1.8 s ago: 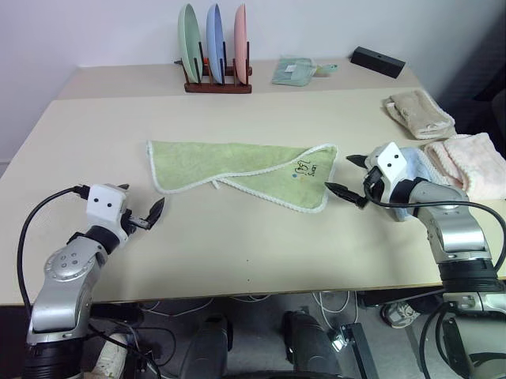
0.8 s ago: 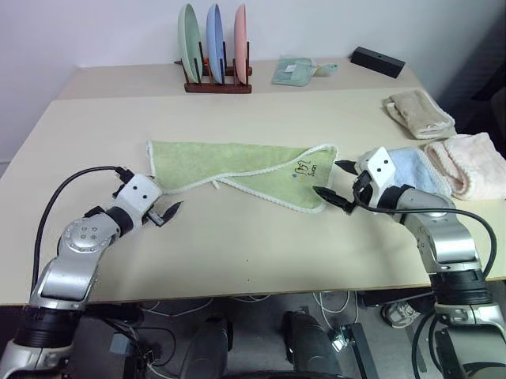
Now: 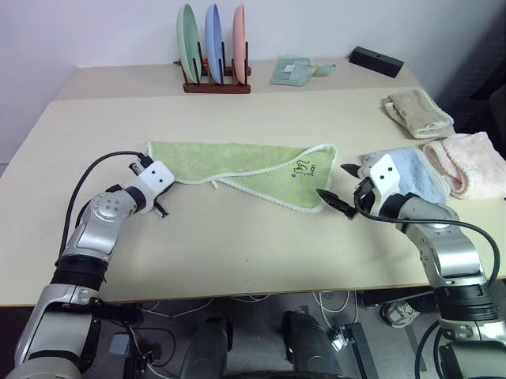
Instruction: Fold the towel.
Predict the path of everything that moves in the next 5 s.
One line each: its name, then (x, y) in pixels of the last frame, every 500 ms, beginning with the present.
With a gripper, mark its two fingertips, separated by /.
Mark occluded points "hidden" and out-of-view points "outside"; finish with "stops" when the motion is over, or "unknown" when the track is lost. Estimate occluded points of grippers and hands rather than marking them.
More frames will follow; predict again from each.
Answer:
green towel with white trim: (245, 171) (233, 174) (225, 178) (218, 182) (224, 128) (228, 111) (231, 158) (233, 195) (231, 194) stops
left gripper: (159, 171)/(175, 183) (159, 194)/(162, 196) (156, 208)/(159, 210) (153, 219)/(157, 221) (128, 114)/(131, 116) (116, 88)/(118, 90) (120, 170)/(123, 173) (124, 196)/(128, 199) (134, 186)/(138, 189) (116, 170)/(144, 186) (113, 151)/(148, 160)
right gripper: (340, 166)/(316, 189) (334, 133)/(316, 165) (320, 142)/(311, 162) (309, 148)/(308, 152) (333, 83)/(332, 86) (345, 83)/(344, 85) (346, 165)/(345, 169) (347, 185)/(346, 189) (328, 173)/(327, 177) (330, 147)/(323, 174) (361, 166)/(336, 190)

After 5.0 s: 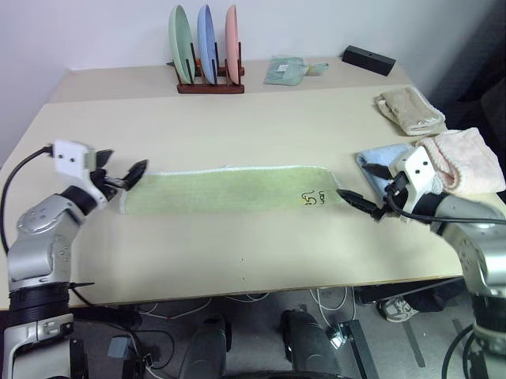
green towel with white trim: (232, 190) (232, 190) (250, 190) (268, 190) (251, 192) (247, 194) (246, 194) (246, 194) (246, 194) (246, 194) (218, 187)
left gripper: (113, 151)/(148, 160) (261, 176)/(283, 209) (255, 179)/(276, 212) (249, 182)/(270, 214) (244, 183)/(266, 213) (240, 184)/(262, 215) (216, 179)/(239, 207) (184, 188)/(211, 209) (162, 217)/(190, 216) (184, 197)/(193, 200) (159, 168)/(163, 172)
right gripper: (361, 166)/(336, 190) (318, 205)/(320, 210) (339, 188)/(341, 193) (361, 172)/(361, 176) (282, 185)/(280, 188) (274, 185)/(260, 199) (280, 174)/(272, 183) (276, 180)/(273, 184) (279, 152)/(261, 187) (268, 163)/(253, 201) (269, 174)/(255, 212)

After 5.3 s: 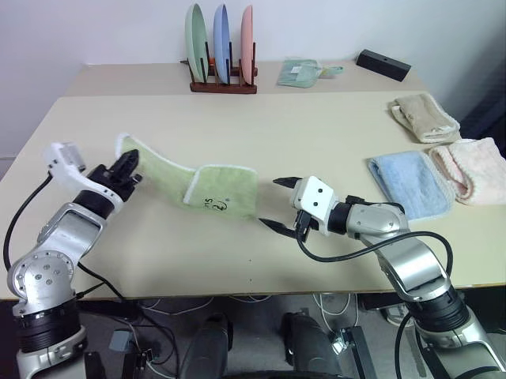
green towel with white trim: (195, 182) (222, 188) (221, 188) (221, 188) (217, 196) (217, 192) (192, 180) (132, 158) (81, 167) (77, 176) (72, 184)
left gripper: (134, 149)/(138, 152) (247, 200)/(249, 202) (215, 182)/(240, 198) (195, 154)/(198, 156) (212, 189)/(214, 191) (202, 186)/(202, 191) (172, 178)/(171, 183) (115, 159)/(118, 162) (73, 169)/(81, 171) (104, 165)/(125, 171) (135, 160)/(168, 171)
right gripper: (272, 181)/(259, 219) (272, 182)/(257, 218) (276, 181)/(259, 215) (244, 149)/(243, 152) (232, 193)/(230, 196) (245, 183)/(236, 207) (256, 177)/(243, 216) (261, 180)/(247, 219) (270, 181)/(255, 217) (294, 171)/(275, 203) (318, 161)/(294, 188)

